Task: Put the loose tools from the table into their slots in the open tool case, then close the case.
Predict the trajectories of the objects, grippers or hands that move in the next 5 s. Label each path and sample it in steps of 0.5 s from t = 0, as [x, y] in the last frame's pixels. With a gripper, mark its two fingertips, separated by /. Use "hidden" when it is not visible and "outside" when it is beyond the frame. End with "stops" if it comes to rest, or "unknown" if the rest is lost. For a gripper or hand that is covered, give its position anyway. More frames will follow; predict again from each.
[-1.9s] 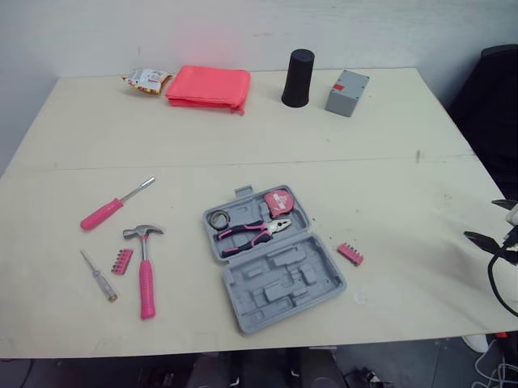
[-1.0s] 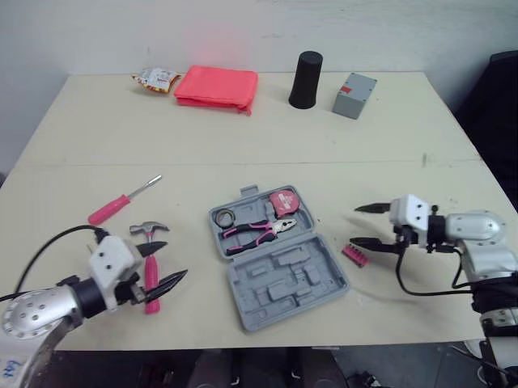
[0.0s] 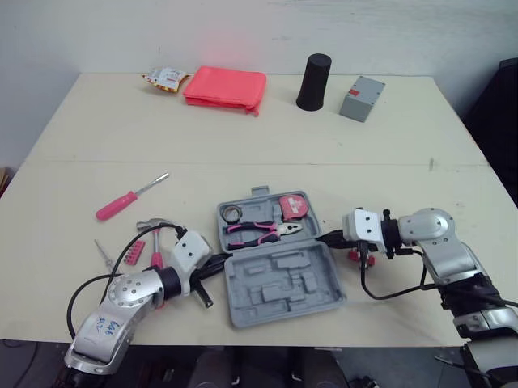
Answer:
grey plastic tool case: [277, 256] [266, 254] [265, 254] [257, 255] [254, 256] [258, 255] stops
clear tester screwdriver: [111, 265] [110, 266] [110, 268] [102, 275] [98, 279] [103, 274] [107, 268] [107, 268] [107, 266] [113, 261] [150, 238]
pink-handled claw hammer: [156, 264] [155, 264] [155, 265] [148, 270] [144, 272] [149, 269] stops
pink bit holder: [134, 252] [133, 253] [133, 254] [124, 260] [120, 262] [125, 259] [131, 255] [131, 254] [132, 254] [134, 253] hidden
pink bit holder: [361, 257] [361, 258] [362, 258] [353, 255] [351, 253] [355, 255] [359, 256] [359, 257] [359, 258] hidden hidden
left gripper: [231, 254]/[233, 255] [193, 243]/[199, 247] [58, 235]/[82, 245] outside [14, 255]/[61, 264] [50, 253]/[96, 255] [85, 253]/[129, 249] [82, 263]/[121, 265] [85, 268]/[117, 271] [113, 265]/[120, 264] [154, 237]/[160, 241]
right gripper: [316, 238]/[316, 240] [324, 238]/[323, 244] [396, 204]/[387, 228] [456, 210]/[435, 239] [400, 193]/[387, 230] [359, 192]/[352, 233] [334, 195]/[331, 240] [334, 199]/[330, 242] [337, 203]/[334, 245] [338, 207]/[335, 249] [352, 202]/[349, 247]

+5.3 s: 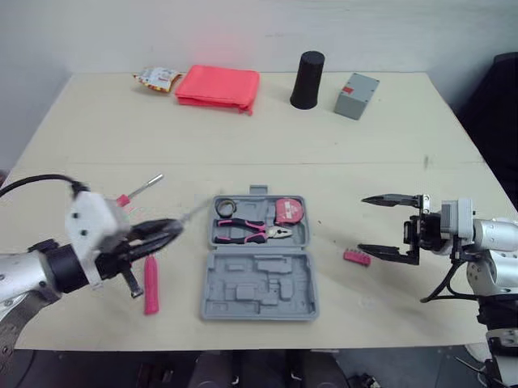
clear tester screwdriver: [172, 224] [240, 264] [251, 257] [254, 254] [256, 253] [255, 253] [256, 253] [257, 254] [247, 255] [246, 257] [243, 257]
pink-handled claw hammer: [151, 268] [146, 271] [153, 266] [154, 265] [154, 265] [154, 265] [156, 265] [158, 264] [146, 271] [144, 274] [141, 276]
pink bit holder: hidden hidden hidden hidden hidden [130, 255] [133, 255] [136, 254] [123, 262] [120, 264] [117, 266]
pink bit holder: [357, 256] [353, 255] [358, 255] [359, 256] [359, 256] [359, 256] [359, 257] [359, 259] [350, 255] [349, 255] [346, 254]
left gripper: [179, 221]/[184, 227] [233, 260]/[236, 268] [243, 254]/[245, 261] [244, 243]/[245, 257] [247, 233]/[248, 244] [259, 246]/[261, 250] [261, 249]/[263, 253] [261, 249]/[262, 253] [85, 230]/[116, 251] outside [25, 252]/[73, 258]
right gripper: [361, 200]/[358, 246] [343, 211]/[341, 257] [345, 216]/[342, 263] [345, 220]/[343, 267] [343, 221]/[340, 268] [342, 220]/[337, 266] [343, 222]/[337, 267] [344, 225]/[338, 269] [422, 218]/[405, 254] [443, 217]/[422, 250] [390, 194]/[377, 233]

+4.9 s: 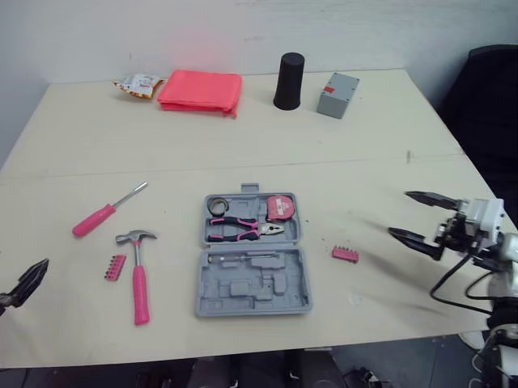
grey plastic tool case: [253, 252] [259, 251] [263, 251] [264, 251] [264, 251] [263, 250] [262, 248] [263, 250] [265, 250] stops
clear tester screwdriver: [242, 258] [248, 255] [253, 255] [254, 254] [254, 254] [253, 253] [252, 252] [252, 253] [254, 253] stops
pink-handled claw hammer: [139, 277] [146, 271] [151, 267] [189, 261] [237, 253] [253, 257] [263, 264] [266, 268] stops
pink bit holder: [115, 268] [125, 260] [129, 258] hidden hidden hidden hidden hidden [132, 254] [135, 252] [137, 256]
pink bit holder: [345, 254] [350, 255] [355, 257] stops
left gripper: [0, 252]/[49, 259] [125, 252]/[170, 256] [134, 266]/[161, 266] [174, 259]/[189, 266] [223, 247]/[226, 265] [240, 250]/[241, 268] [249, 257]/[251, 272] [260, 245]/[259, 280] [273, 257]/[272, 262] [273, 263]/[272, 267] [274, 267]/[273, 272]
right gripper: [404, 192]/[388, 230] [337, 201]/[333, 249] [327, 214]/[327, 262] [332, 216]/[332, 265] [341, 216]/[339, 264] [342, 216]/[337, 265] [340, 217]/[334, 266] [338, 216]/[333, 264] [341, 222]/[335, 268] [347, 231]/[342, 278] [350, 234]/[345, 280]

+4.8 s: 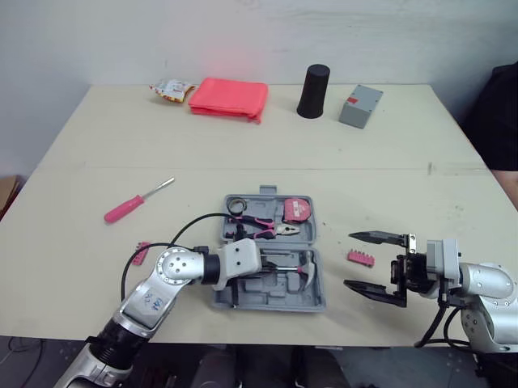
grey plastic tool case: [269, 252] [261, 255] [258, 255] stops
clear tester screwdriver: [258, 255] [250, 259] [248, 260] stops
pink-handled claw hammer: [270, 270] [261, 274] [259, 275] stops
pink bit holder: [140, 253] [134, 261] [128, 263] [123, 265] [121, 265] [122, 265] [124, 263] [122, 263] [139, 254] [210, 281] [218, 287]
pink bit holder: [361, 258] [352, 259] [351, 258] stops
left gripper: [277, 265]/[275, 269] [270, 271]/[270, 276] [166, 274]/[179, 281] [62, 277]/[89, 286] [33, 268]/[69, 278] [97, 253]/[133, 264] [107, 258]/[142, 265] [115, 261]/[132, 265] [134, 251]/[145, 258] [209, 272]/[209, 291] [217, 278]/[218, 295]
right gripper: [348, 235]/[343, 282] [354, 231]/[348, 276] [384, 224]/[373, 265] [413, 217]/[397, 255] [398, 209]/[383, 249] [347, 202]/[338, 250] [341, 209]/[335, 257] [340, 208]/[333, 256] [340, 209]/[334, 257] [345, 217]/[342, 263] [348, 227]/[346, 273]

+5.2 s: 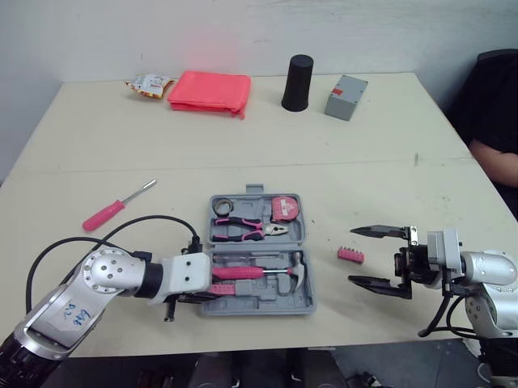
pink bit holder: [221, 289] [224, 287] [230, 285] [229, 285] [232, 286] [225, 288] stops
left gripper: [220, 280]/[221, 297] [234, 264]/[236, 295] [229, 279]/[229, 284] [227, 280]/[227, 285] [191, 271]/[199, 278] [19, 244]/[60, 261] [14, 277]/[41, 291] [87, 266]/[108, 293] [159, 255]/[175, 294] [218, 247]/[229, 295] [220, 247]/[231, 297]
right gripper: [350, 230]/[348, 277] [344, 224]/[342, 271] [343, 225]/[342, 269] [346, 241]/[346, 287] [374, 245]/[368, 286] [476, 245]/[448, 271] [492, 252]/[459, 273] [442, 247]/[419, 272] [392, 241]/[379, 271] [352, 238]/[346, 270] [349, 242]/[345, 265]

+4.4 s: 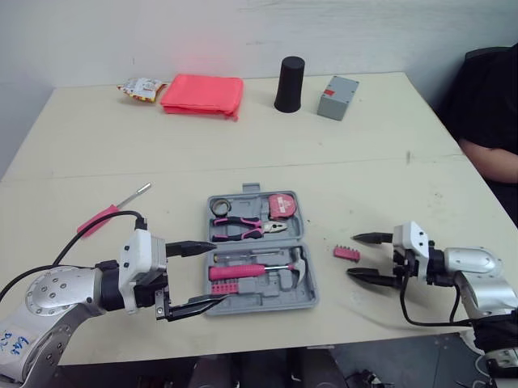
pink bit holder: [346, 254] [345, 253] [344, 252] [302, 233] [272, 279] [264, 282] stops
left gripper: [217, 247]/[229, 295] [220, 247]/[231, 297] [223, 248]/[233, 298] [207, 265]/[215, 318] [202, 268]/[214, 317] [197, 264]/[209, 314] [196, 260]/[210, 309] [196, 256]/[210, 304] [195, 262]/[210, 307] [189, 261]/[206, 304] [135, 257]/[156, 292]
right gripper: [352, 237]/[346, 271] [349, 241]/[345, 266] [347, 246]/[344, 260] [304, 225]/[306, 240] [273, 268]/[275, 285] [267, 270]/[268, 289] [268, 265]/[270, 281] [270, 260]/[273, 272] [264, 272]/[267, 278] [271, 277]/[273, 283] [310, 256]/[309, 268]

